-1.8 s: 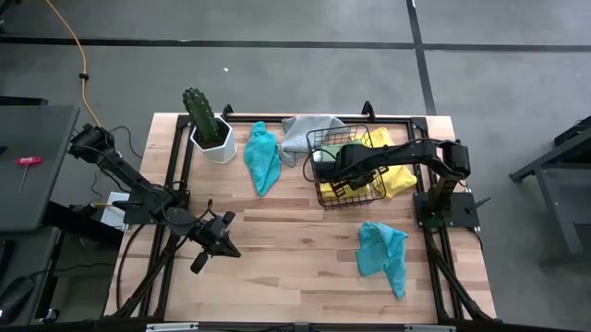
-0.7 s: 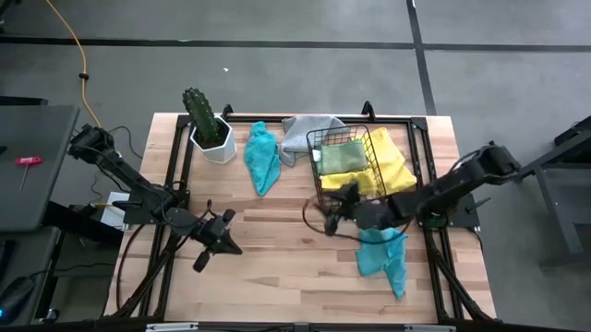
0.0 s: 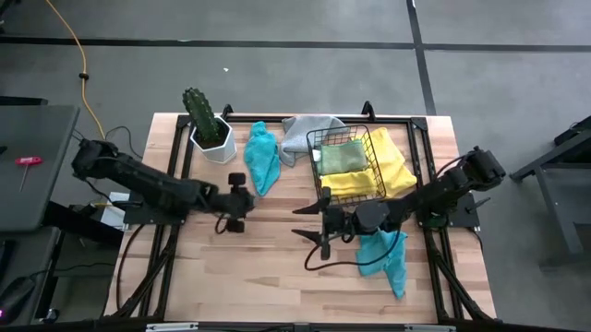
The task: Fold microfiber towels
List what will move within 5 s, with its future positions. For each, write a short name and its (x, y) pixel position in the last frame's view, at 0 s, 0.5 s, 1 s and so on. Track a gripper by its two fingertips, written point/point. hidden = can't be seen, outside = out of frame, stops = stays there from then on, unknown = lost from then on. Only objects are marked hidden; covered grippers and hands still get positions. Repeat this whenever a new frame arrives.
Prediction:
teal microfiber towel: (261, 159) (261, 159) (259, 175) (259, 196) (265, 234) (267, 242) stops
robot's left gripper: (255, 197)/(254, 205) (261, 189)/(257, 196) (260, 187)/(260, 188) (258, 220)/(258, 220) (254, 219)/(254, 219) (256, 225)/(256, 225) (255, 229)/(255, 229) (256, 227)/(256, 227) (254, 231)/(254, 231) stops
robot's right gripper: (291, 229)/(292, 212) (291, 231)/(292, 214) (291, 230)/(292, 214) (291, 230)/(292, 214) (291, 230)/(292, 213) (279, 236)/(280, 221) (259, 241)/(260, 227) (254, 228)/(259, 214) (263, 225)/(268, 211) (263, 231)/(268, 218) (263, 235)/(267, 220)

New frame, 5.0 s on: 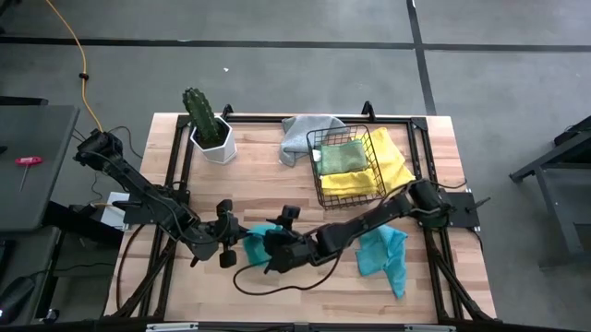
robot's left gripper: (252, 233)/(252, 233) (252, 234)/(252, 234) (252, 233)/(252, 234) (244, 240)/(244, 248) (246, 269)/(242, 279) (253, 259)/(250, 268) stops
robot's right gripper: (263, 235)/(267, 220) (265, 232)/(267, 225) (264, 230)/(264, 230) stops

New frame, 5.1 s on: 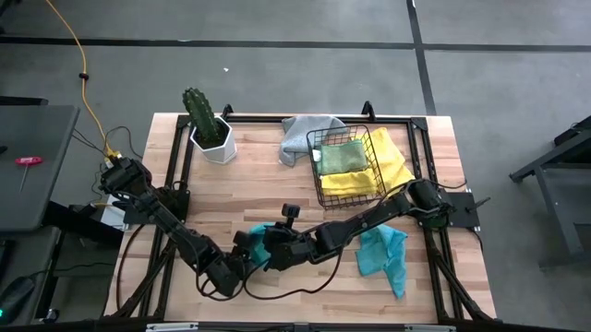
teal microfiber towel: (263, 244) (262, 244) (248, 231) (254, 216) (256, 201) (258, 186) (260, 172) (283, 199) (286, 206) stops
robot's left gripper: (254, 261)/(251, 268) (248, 261)/(248, 261) (217, 217)/(217, 217) (213, 195)/(213, 195) (206, 182)/(206, 182) (209, 154)/(209, 154) (205, 155)/(205, 155) (209, 192)/(209, 192) (249, 232)/(248, 233) (275, 238)/(271, 247) (278, 239)/(275, 246)
robot's right gripper: (265, 226)/(265, 226) (265, 226)/(265, 226) (285, 222)/(285, 222) (294, 203)/(294, 203) (310, 172)/(310, 172) (312, 166)/(312, 166) (307, 165)/(307, 165) (304, 212)/(304, 212) (303, 219)/(303, 219) stops

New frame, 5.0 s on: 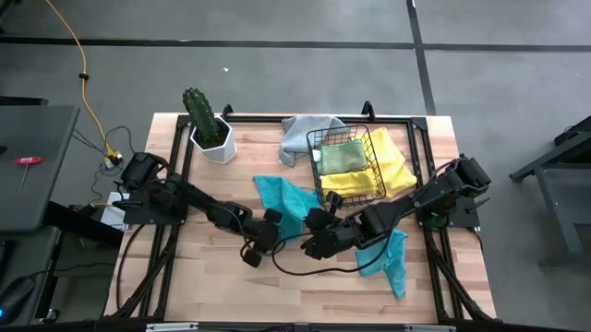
teal microfiber towel: (286, 207) (282, 213) (268, 229) (265, 246) (261, 222) (251, 174) (260, 173) (265, 212) (267, 239) (268, 229) (268, 222)
robot's left gripper: (278, 239)/(275, 246) (259, 253)/(259, 253) (226, 266)/(226, 266) (222, 280)/(222, 280) (221, 213)/(221, 213) (206, 152)/(206, 152) (207, 166)/(207, 166) (222, 241)/(222, 241) (220, 277)/(220, 277) (228, 227)/(228, 227) (231, 208)/(231, 208)
robot's right gripper: (303, 219)/(303, 219) (304, 227)/(304, 226) (303, 246)/(303, 246) (302, 274)/(302, 274) (299, 212)/(299, 212) (301, 162)/(301, 162) (300, 177)/(300, 177) (300, 245)/(300, 245) (308, 272)/(308, 272) (300, 230)/(300, 230) (305, 212)/(305, 212)

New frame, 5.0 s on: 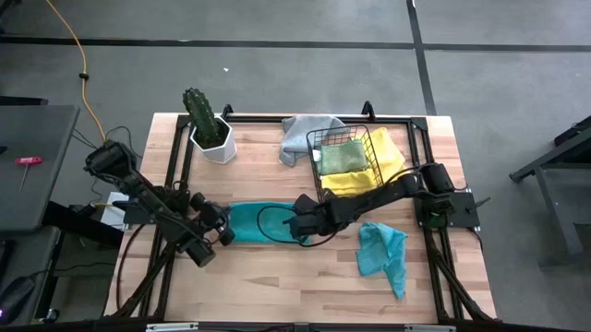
teal microfiber towel: (268, 222) (268, 222) (268, 222) (268, 222) (267, 223) (262, 226) (258, 230) (256, 253) stops
folded green towel: (342, 157) (348, 159) (354, 161) stops
robot's left gripper: (231, 208)/(231, 208) (230, 208)/(231, 209) (228, 206)/(232, 213) (230, 233)/(230, 241) (230, 239)/(230, 247) (222, 249)/(221, 258) (220, 254)/(219, 259) (213, 277)/(213, 277) (216, 278)/(216, 278) (214, 256)/(214, 256) (213, 256)/(214, 259)
robot's right gripper: (305, 212)/(305, 212) (304, 210)/(305, 210) (295, 212)/(301, 204) (296, 242)/(299, 231) (296, 246)/(298, 234) (298, 250)/(298, 239) (300, 250)/(300, 243) (305, 271)/(305, 271) (300, 267)/(300, 267) (298, 251)/(298, 251) (297, 249)/(297, 248)

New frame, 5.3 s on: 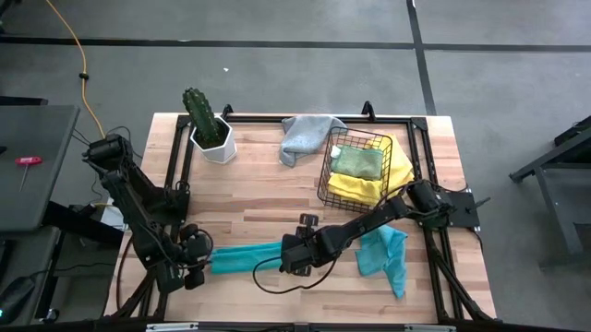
teal microfiber towel: (255, 257) (255, 257) (255, 257) (255, 257) (260, 256) (279, 249) (287, 245) (279, 246) (270, 248) (263, 248) (262, 248)
robot's left gripper: (210, 254)/(211, 262) (208, 261)/(207, 272) (201, 277)/(199, 287) (202, 272)/(201, 282) (204, 267)/(203, 277) (227, 257)/(226, 268) (244, 259)/(244, 259) stops
robot's right gripper: (294, 246)/(296, 237) (316, 255)/(321, 244) (296, 257)/(304, 249) (292, 259)/(300, 253) (306, 250)/(306, 249) (336, 236)/(336, 236) (324, 245)/(324, 245) (305, 250)/(305, 250) (279, 253)/(279, 253) (258, 253)/(258, 253) (255, 252)/(255, 252)

